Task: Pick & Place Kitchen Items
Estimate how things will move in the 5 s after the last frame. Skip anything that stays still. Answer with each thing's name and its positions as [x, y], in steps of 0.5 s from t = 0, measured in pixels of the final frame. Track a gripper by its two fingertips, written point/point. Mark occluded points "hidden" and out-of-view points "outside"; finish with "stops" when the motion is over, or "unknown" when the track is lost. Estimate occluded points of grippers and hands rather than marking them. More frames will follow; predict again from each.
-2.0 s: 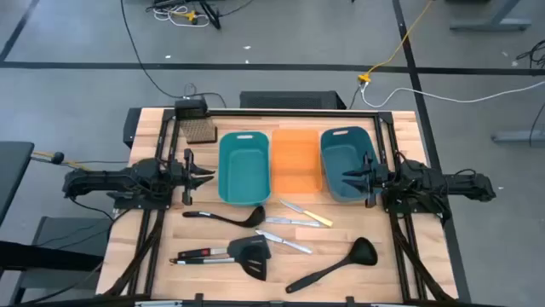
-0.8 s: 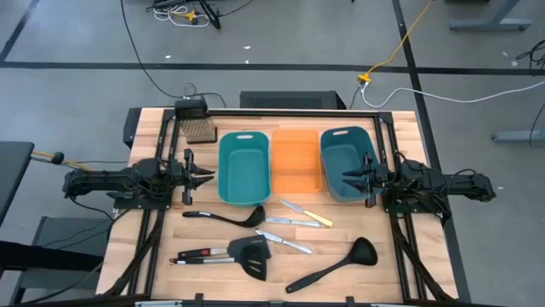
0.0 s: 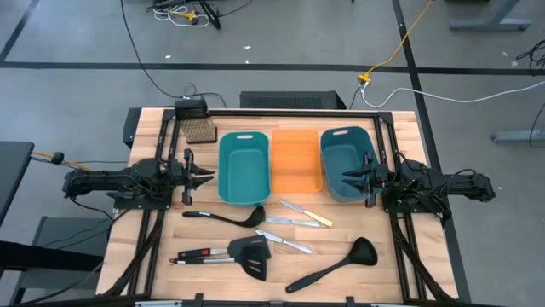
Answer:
robot's left gripper: [215, 173]/[215, 177] [215, 173]/[215, 177] [215, 173]/[215, 177] [214, 173]/[214, 177] [214, 173]/[214, 177] [214, 177]/[214, 178] [213, 177]/[213, 177] [211, 175]/[211, 175] [222, 193]/[222, 193] [216, 235]/[216, 237] [218, 255]/[216, 267]

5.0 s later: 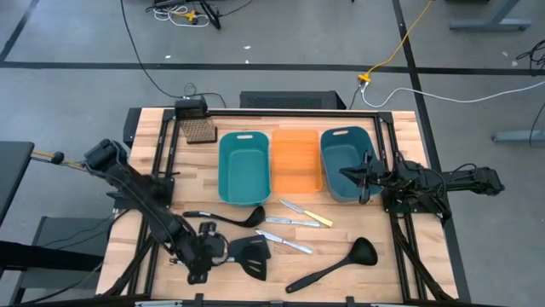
black slotted spatula with steel handle: [225, 262] [225, 262] [225, 262] [225, 262] [225, 263] [228, 263] [248, 210] [236, 176] [225, 142] [233, 153] [238, 161]
robot's left gripper: [218, 255]/[216, 267] [221, 255]/[219, 268] [220, 257]/[218, 270] [219, 257]/[218, 267] [218, 260]/[217, 264] [223, 251]/[221, 256] [243, 197]/[242, 200] [246, 146]/[244, 150] [221, 134]/[218, 137] [231, 149]/[228, 151] [240, 148]/[236, 150]

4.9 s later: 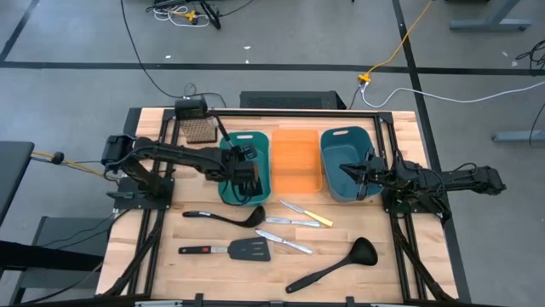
robot's left gripper: [239, 149]/[235, 151] [239, 151]/[236, 153] [239, 150]/[235, 152] [239, 152]/[235, 155] [238, 151]/[234, 153] [238, 148]/[234, 150] [237, 151]/[233, 153] [238, 154]/[233, 157] [240, 148]/[235, 151] [218, 164]/[218, 164] [214, 161]/[214, 161]

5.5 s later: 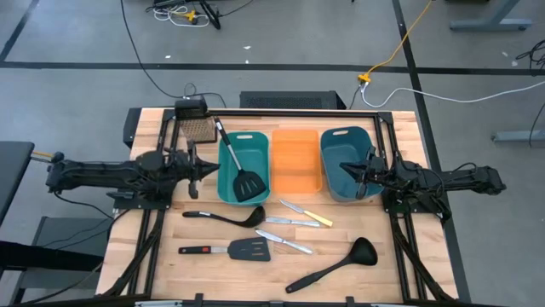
robot's right gripper: [340, 165]/[340, 164] [340, 165]/[340, 164] [340, 165]/[340, 164] [331, 175]/[332, 173] [323, 216]/[323, 205] [318, 230]/[319, 219] [321, 227]/[322, 216] [316, 225]/[316, 213] [318, 226]/[317, 215] [323, 225]/[323, 214] [322, 229]/[322, 218]

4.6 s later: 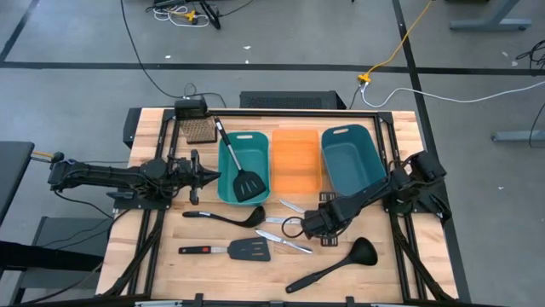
yellow-handled knife: [307, 212] [307, 214] [304, 222] [304, 219] [305, 216] [300, 212] [300, 188] [295, 158] [294, 153] [293, 156] [293, 160]
silver table knife: [284, 241] [284, 241] [282, 249] [282, 253] stops
robot's right gripper: [323, 227]/[322, 215] [322, 230]/[322, 219] [322, 228]/[322, 224] [321, 224]/[322, 220] [325, 222]/[325, 218] [313, 220]/[314, 215] [308, 196]/[309, 192] [304, 172]/[306, 169] [303, 169]/[306, 166] [302, 169]/[305, 166] [302, 173]/[305, 171]

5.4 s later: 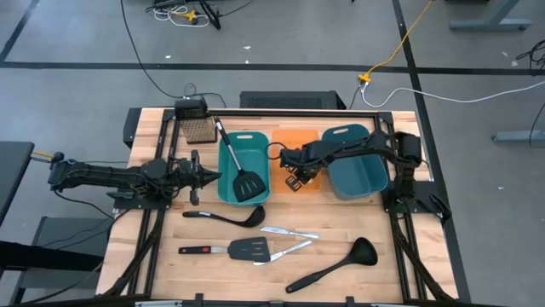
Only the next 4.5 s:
robot's right gripper: [302, 177]/[305, 174] [300, 179]/[304, 175] [298, 176]/[304, 170] [298, 166]/[302, 158] [308, 196]/[308, 188] [323, 204]/[322, 199] [322, 203]/[322, 201] [320, 221]/[319, 212] [319, 240]/[316, 230] [323, 274]/[315, 255]

